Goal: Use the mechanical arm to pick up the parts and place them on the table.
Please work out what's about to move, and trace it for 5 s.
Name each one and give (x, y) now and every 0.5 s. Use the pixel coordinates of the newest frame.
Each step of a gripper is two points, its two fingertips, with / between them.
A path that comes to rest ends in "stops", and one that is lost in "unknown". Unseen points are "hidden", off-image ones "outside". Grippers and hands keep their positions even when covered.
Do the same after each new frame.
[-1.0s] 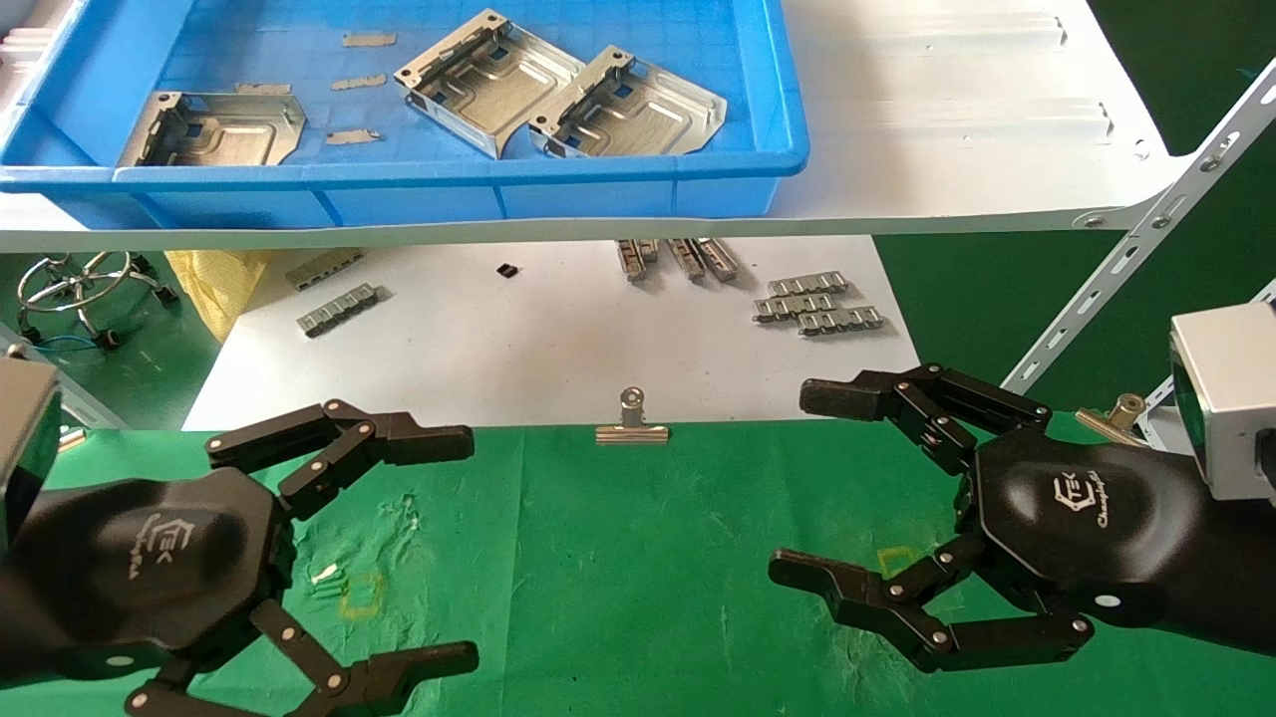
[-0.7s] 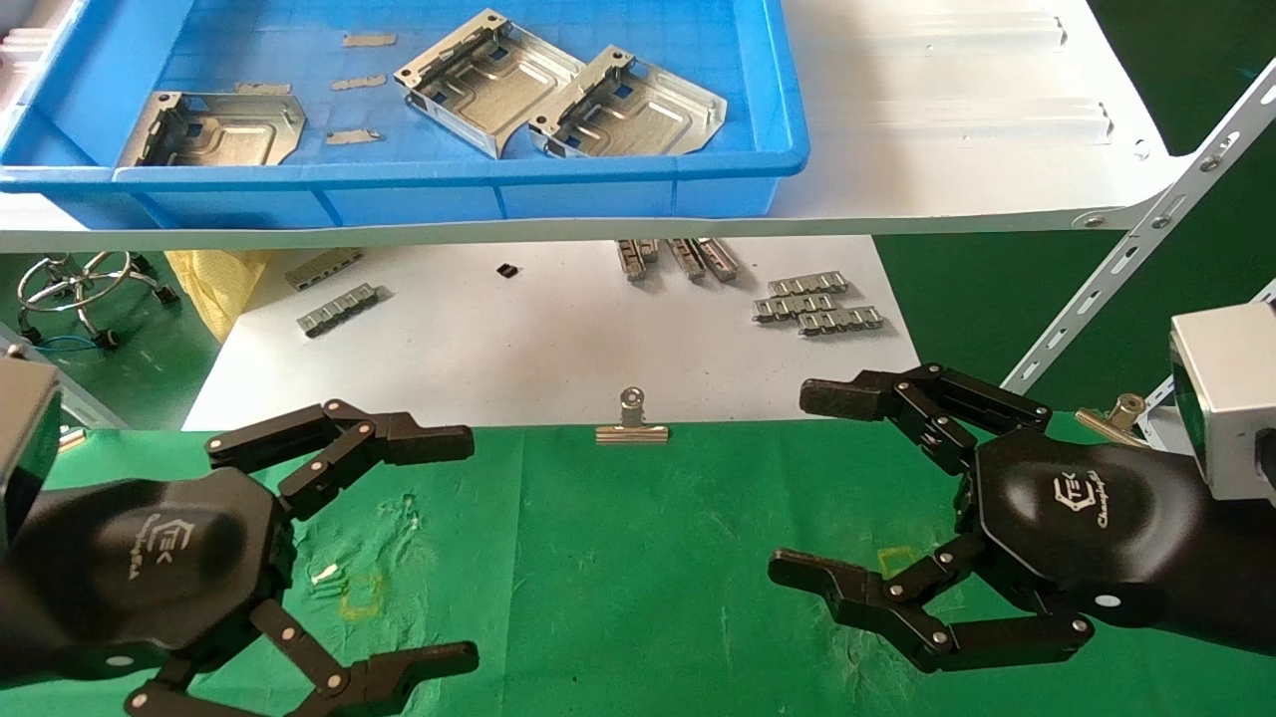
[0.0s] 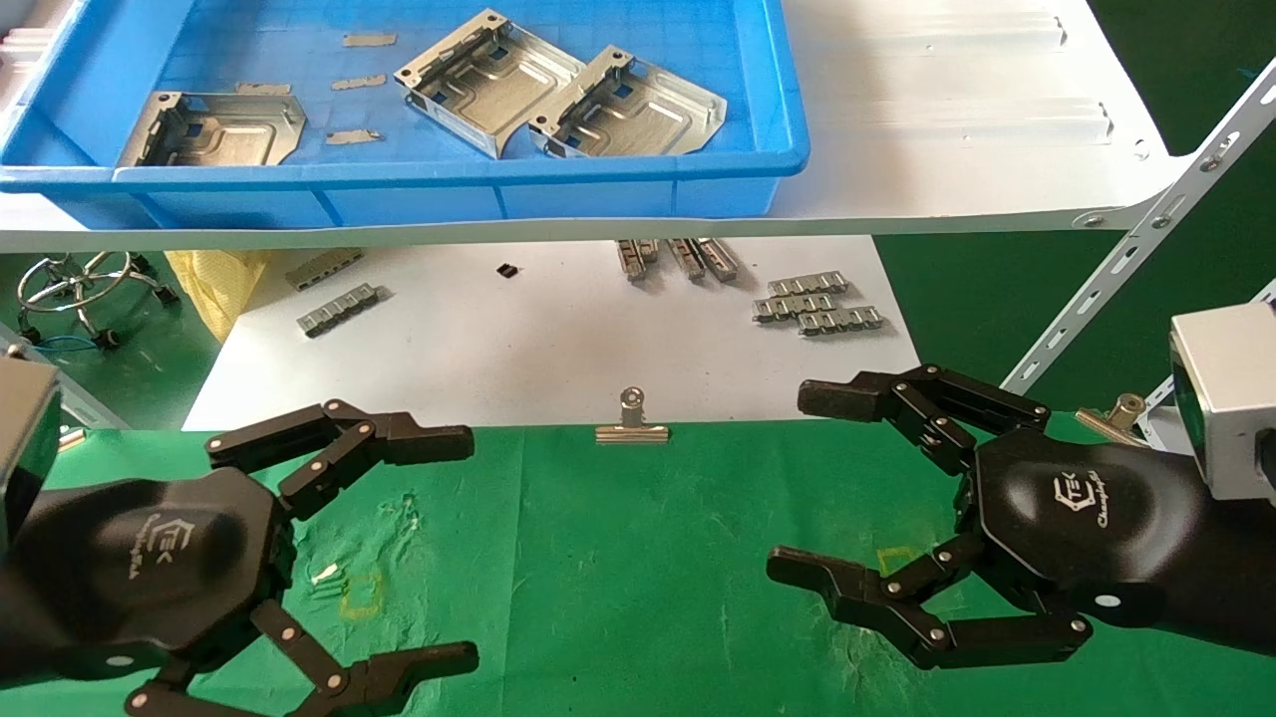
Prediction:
square stamped metal bracket: (488, 84) (488, 84) (488, 84) (488, 84) (488, 84) (488, 84) (488, 81) (489, 71) (542, 70) (488, 267) (395, 464)
robot's left gripper: (498, 638)/(491, 461) (498, 639)/(491, 461) (504, 448)/(480, 301) (539, 75)/(479, 2) (528, 69)/(464, 12) (521, 87)/(466, 33) (496, 75)/(462, 43) (468, 25)/(455, 14) outside (491, 176)/(488, 157) (414, 426)/(415, 409)
robot's right gripper: (879, 530)/(885, 398) (868, 514)/(874, 407) (854, 482)/(858, 428) (850, 460)/(851, 446) (850, 456)/(851, 450) (850, 456)/(851, 450) (850, 456)/(851, 450) (850, 456)/(851, 450) (850, 456)/(851, 450) (850, 460)/(851, 447) (853, 480)/(857, 429)

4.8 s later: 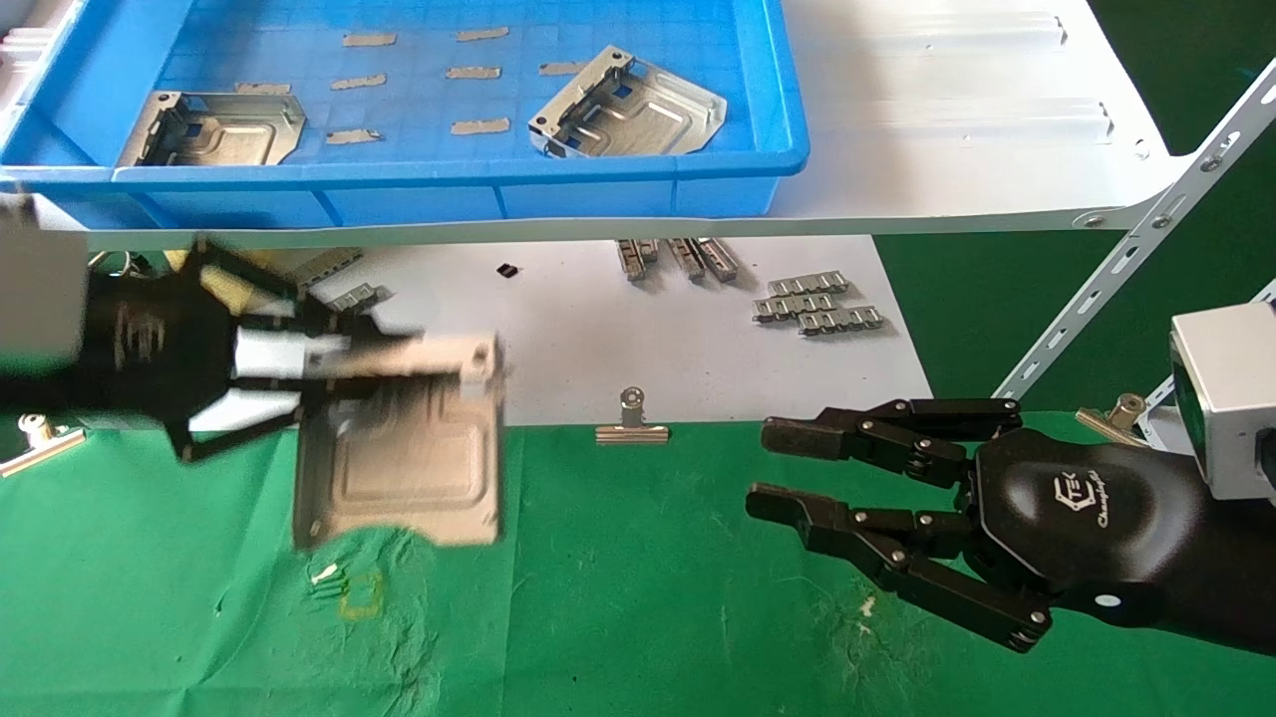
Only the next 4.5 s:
square stamped metal bracket: (401, 440) (387, 500) (373, 560) (367, 584) stops
robot's left gripper: (439, 355)/(438, 336) (395, 488)/(396, 473) (391, 522)/(393, 505) (398, 474)/(392, 436) (400, 473)/(381, 404) (429, 477)/(405, 388) (457, 482)/(434, 382) (478, 518)/(458, 395) (495, 619)/(487, 450) (500, 663)/(495, 474)
robot's right gripper: (851, 469)/(854, 438) (861, 501)/(867, 415) (876, 526)/(882, 400) stops

